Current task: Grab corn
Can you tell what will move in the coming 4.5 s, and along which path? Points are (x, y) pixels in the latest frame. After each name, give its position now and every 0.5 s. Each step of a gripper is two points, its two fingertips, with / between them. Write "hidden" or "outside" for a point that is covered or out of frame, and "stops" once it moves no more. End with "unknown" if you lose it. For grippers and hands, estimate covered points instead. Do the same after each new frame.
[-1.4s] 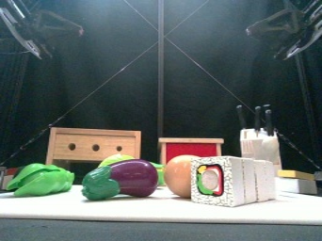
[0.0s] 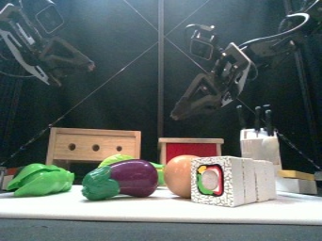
yellow toy corn with green husk: (145, 174) (145, 174) (145, 174) (145, 169) (145, 162) (144, 154) (144, 150) (143, 148) stops
robot's left gripper: (82, 58)/(82, 58) (80, 60)/(80, 60) (78, 65)/(75, 61) (78, 65)/(75, 60) (78, 65)/(75, 60) (78, 65)/(75, 60) (78, 65)/(75, 60) (79, 66)/(76, 61) (77, 70)/(74, 66) (77, 71)/(74, 66)
robot's right gripper: (181, 103)/(180, 110) (156, 130)/(159, 140) (147, 155)/(152, 161) (148, 163)/(154, 168) (150, 166)/(155, 169) (147, 158)/(151, 162) (144, 140)/(148, 146) (143, 139)/(147, 145) stops

